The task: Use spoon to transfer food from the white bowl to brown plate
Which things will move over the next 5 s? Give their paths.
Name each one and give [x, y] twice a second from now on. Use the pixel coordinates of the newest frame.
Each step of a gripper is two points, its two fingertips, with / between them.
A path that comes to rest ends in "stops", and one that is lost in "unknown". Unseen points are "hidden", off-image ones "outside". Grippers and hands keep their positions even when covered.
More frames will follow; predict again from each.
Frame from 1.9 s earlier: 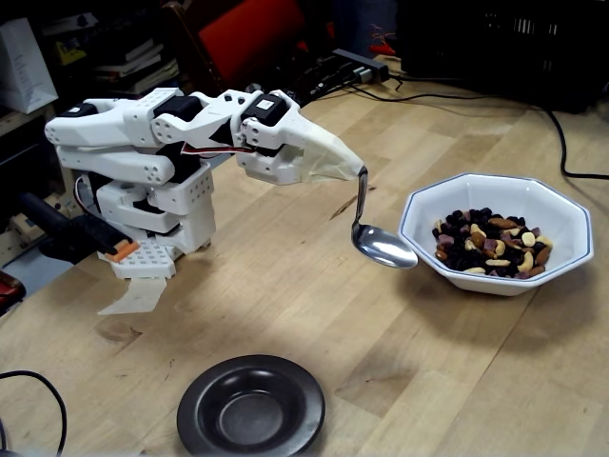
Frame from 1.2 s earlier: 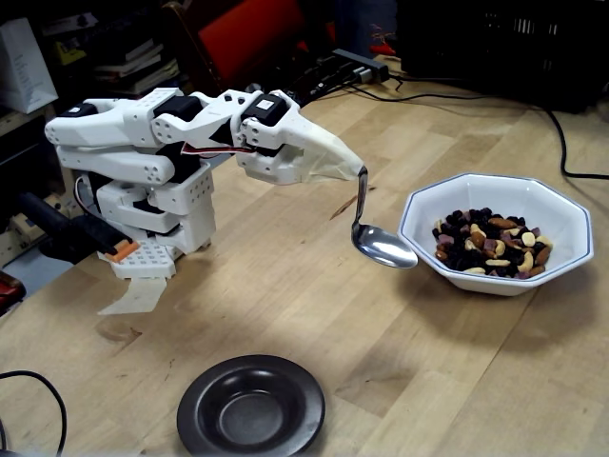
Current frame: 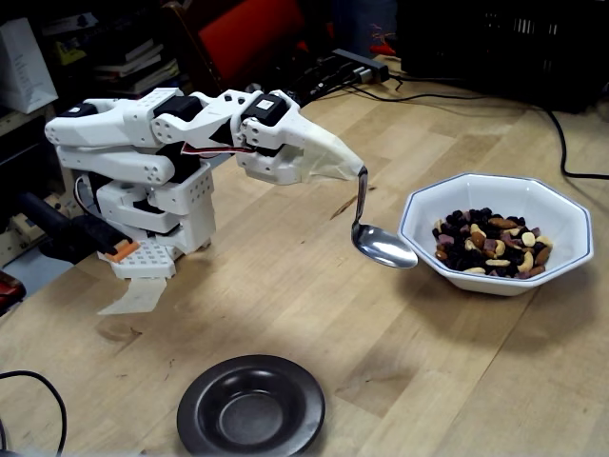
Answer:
bent metal spoon: [375, 227] [375, 227] [378, 226] [387, 192] [386, 185] [387, 155] [405, 143] [399, 194] [398, 236] [421, 238] [433, 236]
gripper: [348, 154]/[349, 153] [348, 154]/[349, 153] [349, 155]/[350, 153] [343, 122]/[344, 121] [342, 119]/[343, 118] [331, 74]/[332, 73] [371, 65]/[372, 64] [372, 135]/[373, 134] [369, 161]/[370, 160] [405, 165]/[405, 165] [418, 149]/[419, 148]

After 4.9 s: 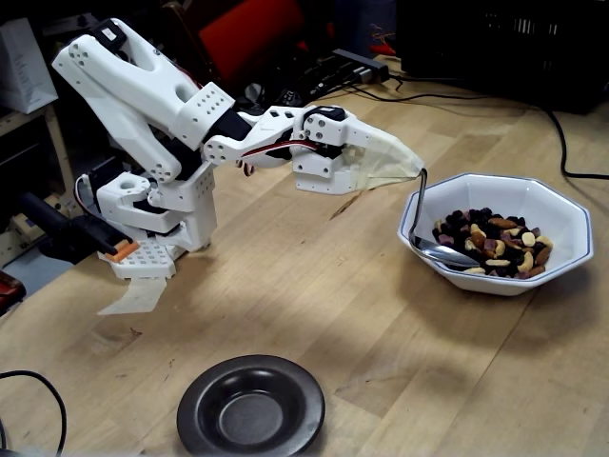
bent metal spoon: [434, 231] [429, 254] [425, 271] [430, 274] [465, 222] [477, 179] [461, 199] [446, 219] [446, 219] [453, 234] [468, 246]
gripper: [418, 149]/[418, 148] [424, 172]/[425, 171] [430, 184]/[430, 183] [421, 197]/[422, 196] [449, 140]/[449, 140] [461, 107]/[461, 106] [439, 157]/[439, 157] [434, 165]/[434, 165] [447, 140]/[447, 140] [448, 172]/[448, 172] [473, 177]/[473, 177]

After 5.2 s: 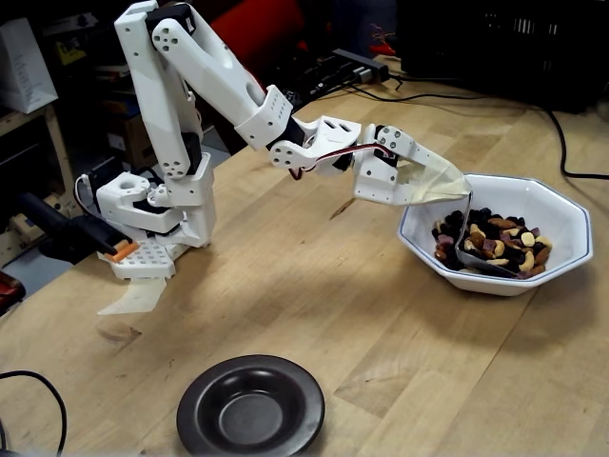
bent metal spoon: [475, 248] [475, 228] [473, 222] [472, 219] [470, 214] [478, 188] [485, 192] [489, 185] [499, 187] [498, 205] [483, 231]
portion of nuts and dried fruit: [486, 244] [488, 237] [489, 232] [488, 228] [487, 223] [492, 198] [499, 205] [504, 199] [514, 203] [515, 223] [503, 253]
gripper: [475, 182]/[475, 182] [469, 156]/[468, 156] [466, 151]/[465, 151] [466, 152]/[465, 151] [466, 152]/[466, 151] [473, 121]/[473, 121] [481, 135]/[481, 134] [481, 134]/[481, 133] [483, 138]/[483, 137] [466, 117]/[466, 115] [437, 155]/[438, 154]

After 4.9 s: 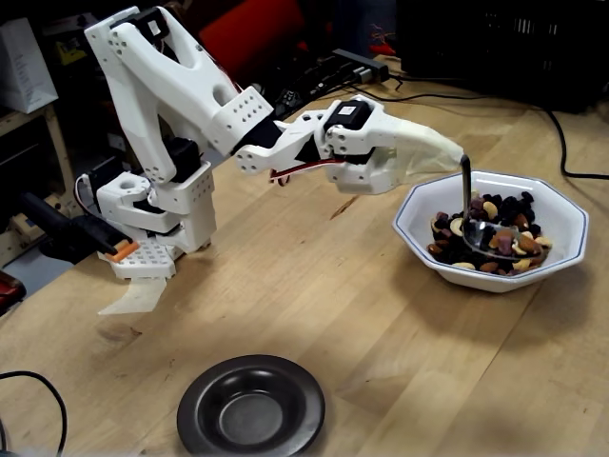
bent metal spoon: [490, 221] [447, 264] [380, 280] [313, 295] [289, 287] [227, 304] [213, 324] [218, 354] [218, 380] [213, 391] [216, 391]
portion of nuts and dried fruit: [510, 242] [466, 290] [394, 304] [323, 319] [297, 312] [233, 332] [217, 353] [221, 378] [220, 401] [215, 413] [220, 413]
gripper: [444, 148]/[444, 147] [401, 185]/[402, 184] [323, 204]/[325, 203] [259, 198]/[261, 197] [239, 192]/[241, 191] [181, 204]/[183, 203] [171, 213]/[173, 212] [181, 255]/[183, 255] [189, 294]/[191, 293] [192, 308]/[194, 307] [214, 301]/[216, 301]

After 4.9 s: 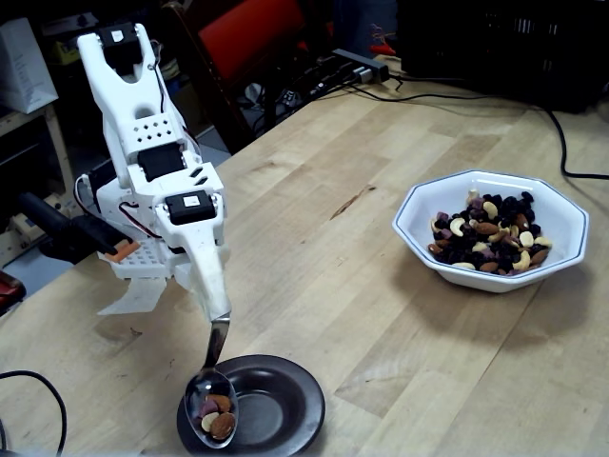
bent metal spoon: [214, 392] [226, 385] [222, 385] [218, 385] [208, 383] [206, 381] [201, 378] [222, 369] [239, 364] stops
portion of nuts and dried fruit: [216, 414] [237, 410] [237, 407] [237, 405] [238, 412] [238, 409] [245, 408] stops
gripper: [200, 305]/[202, 305] [241, 291]/[243, 291] [244, 289]/[246, 289] [245, 288]/[247, 288] [246, 287]/[247, 287] [246, 286]/[248, 286] [247, 285]/[248, 285] [276, 273]/[278, 273] [282, 270]/[283, 271] stops

